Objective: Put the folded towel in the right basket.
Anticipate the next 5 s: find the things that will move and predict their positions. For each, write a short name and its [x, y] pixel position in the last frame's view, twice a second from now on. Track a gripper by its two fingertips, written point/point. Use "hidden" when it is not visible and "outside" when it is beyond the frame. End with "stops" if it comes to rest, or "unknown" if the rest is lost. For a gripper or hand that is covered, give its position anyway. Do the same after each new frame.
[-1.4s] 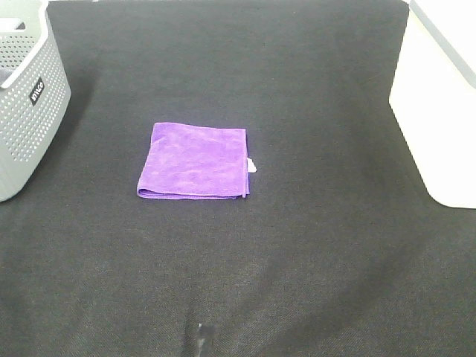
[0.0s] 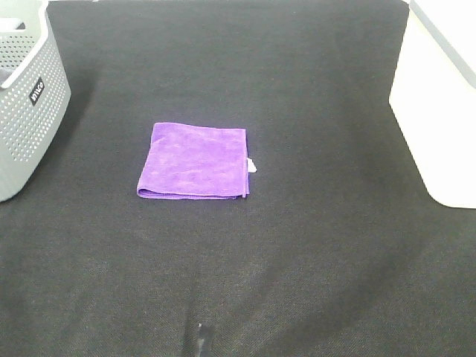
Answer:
folded purple towel: [196, 161] [196, 161] [196, 161] [196, 161] [196, 161] [196, 161] [196, 161] [196, 161] [194, 162] [186, 163] [202, 155]
black robot gripper: outside outside outside outside outside outside outside outside [225, 143]/[269, 167] [191, 151]/[221, 162] [194, 142]/[213, 146]

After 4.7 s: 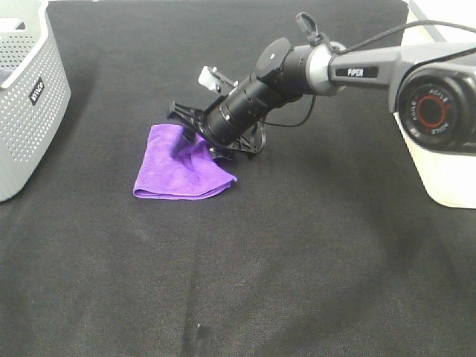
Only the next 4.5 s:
folded purple towel: [182, 164] [219, 148] [364, 11] hidden hidden hidden hidden hidden hidden hidden
black robot gripper: [176, 154]/[199, 160] [210, 132]/[225, 134] outside outside outside outside outside outside outside outside

